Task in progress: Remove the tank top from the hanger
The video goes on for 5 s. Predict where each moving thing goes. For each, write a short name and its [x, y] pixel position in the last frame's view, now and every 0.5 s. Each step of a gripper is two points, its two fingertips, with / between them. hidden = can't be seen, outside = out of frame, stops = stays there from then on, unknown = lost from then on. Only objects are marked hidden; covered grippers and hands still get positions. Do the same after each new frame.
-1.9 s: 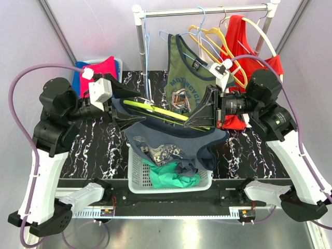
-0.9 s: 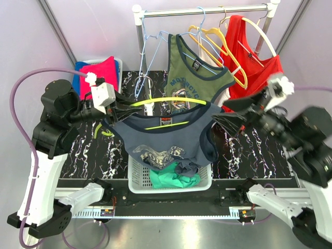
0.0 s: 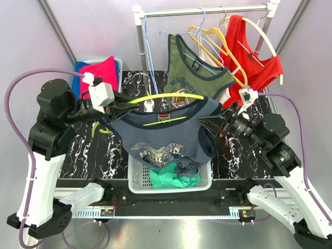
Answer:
navy blue tank top: [168, 136] [169, 136] [170, 137] [169, 141] [167, 146] [162, 153] [160, 158] stops
lime green hanger: [156, 110] [156, 112] [156, 113] [157, 111] [158, 118] [158, 133] [161, 139] [162, 134] [162, 131] stops
robot's left gripper: [140, 101]/[140, 103] [140, 102]/[141, 105] [139, 104]/[139, 106] [138, 104]/[139, 106] [137, 101]/[138, 103] [143, 104]/[143, 107] [146, 109]/[146, 112] [145, 127]/[146, 135] [145, 121]/[147, 131] stops
robot's right gripper: [197, 118]/[201, 115] [215, 117]/[216, 117] [227, 111]/[227, 111] [238, 118]/[238, 118] [221, 129]/[226, 126] [226, 123]/[241, 108] [198, 121]/[208, 104] [188, 131]/[198, 121] [187, 125]/[201, 123] [186, 128]/[199, 132] [186, 132]/[198, 140]

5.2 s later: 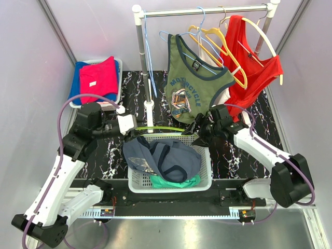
navy blue tank top: [162, 159] [162, 159] [161, 159] [160, 159] [159, 159] [163, 160] [163, 160] [164, 160] [165, 160] [165, 160] [166, 151]
lime green hanger: [162, 131] [162, 131] [163, 130] [164, 130] [167, 127] [179, 112] [199, 105] [210, 96] [211, 94] [210, 93] [218, 89]
robot's left gripper: [145, 121]/[147, 131] [144, 122]/[146, 131] [144, 120]/[146, 130] [142, 115]/[145, 125] [141, 110]/[144, 121] [142, 112]/[145, 123] [137, 126]/[143, 143] [134, 145]/[136, 165] [137, 151]/[138, 170] [138, 161]/[138, 161] [148, 127]/[148, 127]
robot's right gripper: [183, 134]/[192, 143] [185, 132]/[188, 137] [185, 129]/[185, 129] [193, 124]/[193, 124] [206, 130]/[206, 130] [223, 118]/[223, 118] [247, 118]/[247, 118] [259, 114]/[259, 114] [259, 111]/[259, 111] [259, 111]/[259, 111] [262, 113]/[262, 113]

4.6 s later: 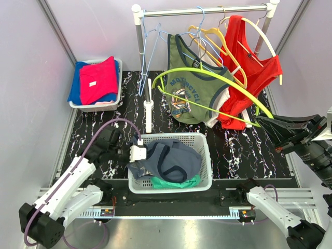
navy blue tank top: [165, 160] [166, 149] [169, 157] [169, 160] [169, 162] stops
lime green hanger: [210, 93] [220, 88] [231, 80] [222, 73] [207, 66] [192, 59] [203, 50] [191, 53] [178, 54] [174, 48] [167, 47]
olive green tank top: [193, 83] [193, 83] [193, 83] [193, 83] [193, 83] [193, 83] [193, 82] [193, 83] [192, 83] [191, 83] [182, 82]
light blue wire hanger: [196, 47] [196, 47] [196, 47] [196, 47] [196, 47] [196, 47] [197, 46] [196, 46] [195, 46] [193, 46] [182, 47]
robot's left gripper: [139, 160]/[139, 160] [149, 127]/[149, 127] [163, 137]/[163, 139] [152, 154]/[152, 162] [142, 144]/[145, 163] [131, 107]/[141, 134] [125, 102]/[136, 130] [125, 102]/[136, 131] [123, 104]/[135, 132] [121, 106]/[132, 134] [122, 107]/[133, 135]
robot's right gripper: [259, 112]/[259, 111] [265, 113]/[265, 113] [277, 111]/[277, 110] [267, 100]/[267, 100] [245, 87]/[245, 87] [223, 70]/[223, 70] [230, 65]/[230, 65] [221, 72]/[221, 72] [196, 74]/[197, 74] [188, 69]/[189, 69] [181, 69]/[181, 69]

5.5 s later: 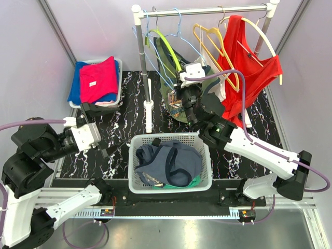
olive green tank top: [182, 83] [181, 82] [182, 82] [183, 83] [185, 84] [184, 84] [183, 83] [186, 80] [190, 70] [207, 73] [216, 72]
light blue wire hanger: [182, 47] [180, 46] [181, 46] [181, 48] [182, 48] [182, 48] [182, 48] [185, 45] [193, 33] [218, 33] [246, 23]
robot's right gripper: [180, 71]/[180, 71] [172, 67]/[172, 67] [174, 75]/[190, 71] [213, 38]/[231, 36] [191, 54]/[207, 51] [192, 57]/[207, 54] [191, 76]/[202, 73] [198, 73]/[198, 73] [205, 60]/[205, 60] [235, 64]/[235, 64] [273, 57]/[273, 57]

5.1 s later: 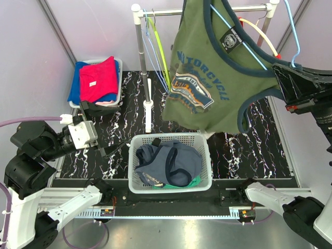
lime green hanger: [159, 52] [156, 51] [153, 51] [147, 54] [147, 53] [152, 49] [152, 50] [152, 50] stops
olive green tank top: [218, 72] [221, 78] [220, 84] [210, 89] [196, 102] [183, 121] [179, 135] [176, 149] [175, 150] [173, 150] [165, 148]
light blue wire hanger: [252, 21] [272, 30] [278, 35] [253, 31] [217, 39] [183, 59] [172, 83] [161, 107] [160, 109] [158, 108] [152, 106]
robot's left gripper: [122, 108]/[133, 136] [123, 109]/[133, 137] [121, 108]/[132, 137] [114, 106]/[126, 137] [116, 105]/[128, 136] [118, 105]/[129, 136] [115, 105]/[127, 137] [116, 102]/[128, 134] [142, 91]/[151, 117] [148, 100]/[148, 101] [138, 100]/[138, 100]
robot's right gripper: [274, 59]/[274, 59] [302, 75]/[302, 75] [309, 84]/[309, 84] [260, 69]/[260, 69] [261, 81]/[261, 81] [232, 82]/[232, 82] [218, 110]/[218, 110] [204, 122]/[204, 122] [204, 122]/[204, 122] [204, 120]/[204, 120] [206, 122]/[216, 104]

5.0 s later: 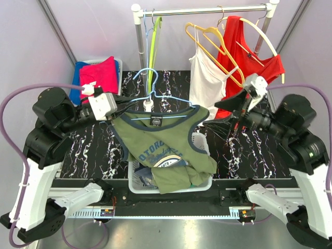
lime green hanger: [154, 52] [156, 52] [158, 53] [160, 54] [161, 54] stops
olive green tank top: [165, 148] [165, 149] [166, 149] [166, 150] [170, 150] [173, 150] [174, 152] [173, 154] [170, 157] stops
light blue wire hanger: [153, 105] [152, 107] [153, 109] [153, 110] [158, 109] [164, 108] [156, 120] [145, 136] [149, 134] [152, 131] [154, 126]
robot's left gripper: [139, 100]/[139, 100] [138, 101]/[138, 101] [139, 103]/[139, 103] [138, 104]/[138, 104] [138, 104]/[138, 104] [137, 104]/[137, 105] [137, 104]/[138, 105] [137, 104]/[138, 105] [134, 106]/[134, 106] [132, 106]/[132, 106] [130, 102]/[130, 103]
robot's right gripper: [204, 121]/[215, 104] [201, 133]/[210, 122] [196, 125]/[201, 119] [200, 128]/[206, 120] [198, 124]/[200, 123] [209, 123]/[209, 123] [221, 121]/[221, 121] [197, 126]/[201, 121] [207, 127]/[215, 111] [183, 134]/[189, 115] [175, 140]/[182, 119]

